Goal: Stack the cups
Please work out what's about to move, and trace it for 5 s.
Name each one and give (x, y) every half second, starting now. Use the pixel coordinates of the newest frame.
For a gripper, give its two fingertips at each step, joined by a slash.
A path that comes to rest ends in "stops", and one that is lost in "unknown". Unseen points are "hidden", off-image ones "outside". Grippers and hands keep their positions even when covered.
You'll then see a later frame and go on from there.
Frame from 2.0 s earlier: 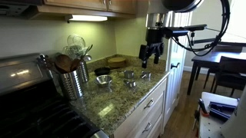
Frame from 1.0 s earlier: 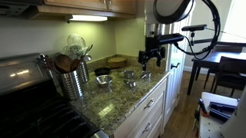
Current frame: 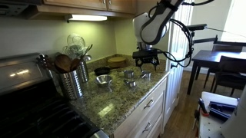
medium steel measuring cup: (146, 75) (146, 75) (146, 75) (145, 75) (145, 75) (145, 75) (143, 73) (136, 71) (131, 70) (128, 70) (129, 73)
gripper: (155, 70)/(142, 71) (152, 74)/(141, 73) (147, 75)/(137, 75) (147, 77)/(139, 76) (145, 78)/(141, 78) (143, 78)/(142, 78) (142, 74)/(141, 75) (137, 71)/(136, 71) (134, 68)/(133, 69) (130, 68)/(129, 69) (129, 71)/(128, 72)

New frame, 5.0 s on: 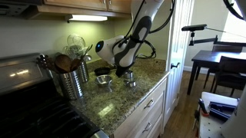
small steel measuring cup: (131, 84) (131, 84) (131, 84) (131, 84) (133, 84) (135, 84) (136, 84) (138, 84) (139, 81) (137, 74) (134, 70)
gripper: (129, 71)/(128, 72) (128, 69)/(125, 72) (130, 69)/(123, 75) (131, 74)/(121, 79) (138, 77)/(128, 82) (141, 79)/(130, 83) (140, 81)/(134, 83) (139, 82)/(136, 83) (139, 78)/(136, 79) (137, 67)/(136, 67) (135, 63)/(134, 63)

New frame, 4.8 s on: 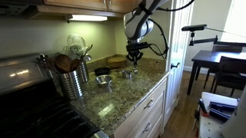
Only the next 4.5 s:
small steel measuring cup: (135, 70) (132, 69) (129, 68) (126, 70) (125, 70) (126, 71) (127, 71) stops
gripper: (136, 65)/(135, 65) (132, 59)/(131, 60) (126, 62)/(125, 63) (121, 64)/(121, 65) (120, 64)/(120, 65) (124, 65)/(123, 66) (124, 66)/(124, 67) (124, 65)/(123, 68) (126, 62)/(122, 70) (127, 62)/(121, 70)

